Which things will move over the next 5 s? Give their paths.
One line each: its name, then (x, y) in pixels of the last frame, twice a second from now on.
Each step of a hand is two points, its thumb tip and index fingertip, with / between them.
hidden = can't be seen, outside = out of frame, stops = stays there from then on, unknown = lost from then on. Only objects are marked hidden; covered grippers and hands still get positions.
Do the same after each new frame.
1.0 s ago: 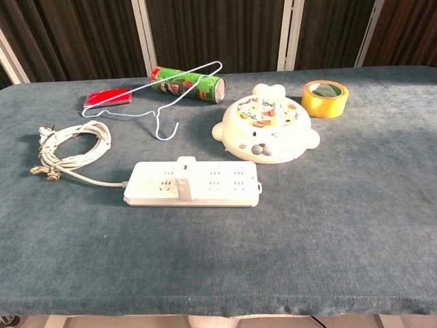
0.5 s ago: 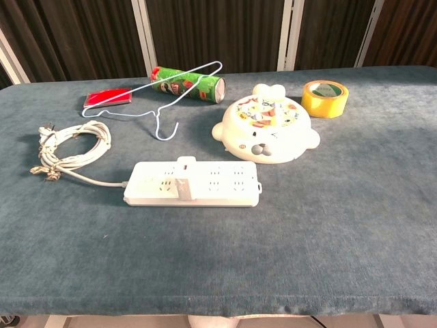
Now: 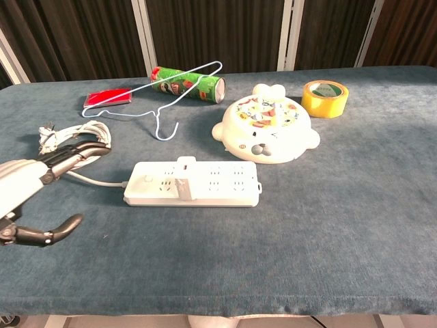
white charger plug: (186, 178) (186, 178) (186, 178) (186, 178) (192, 180) (195, 181) (197, 182) (197, 172) (168, 148) (70, 153) (52, 180)
white power strip: (193, 184) (193, 184) (193, 184) (193, 184) (199, 186) (202, 188) (204, 190) (200, 193) stops
left robot hand: (82, 217)/(110, 150) (156, 209)/(178, 146) (187, 205)/(211, 150) (190, 202)/(212, 150) (196, 203)/(213, 169) (198, 205)/(215, 171) (200, 205)/(217, 170) (200, 194)/(216, 158) (173, 172)/(189, 135) (78, 174)/(93, 139) (51, 199)/(68, 154)
right robot hand: outside outside outside outside outside (365, 191)/(319, 139) (289, 227)/(245, 190) (286, 224)/(243, 192) (313, 194)/(270, 157) (378, 135)/(336, 79) (392, 143)/(349, 89)

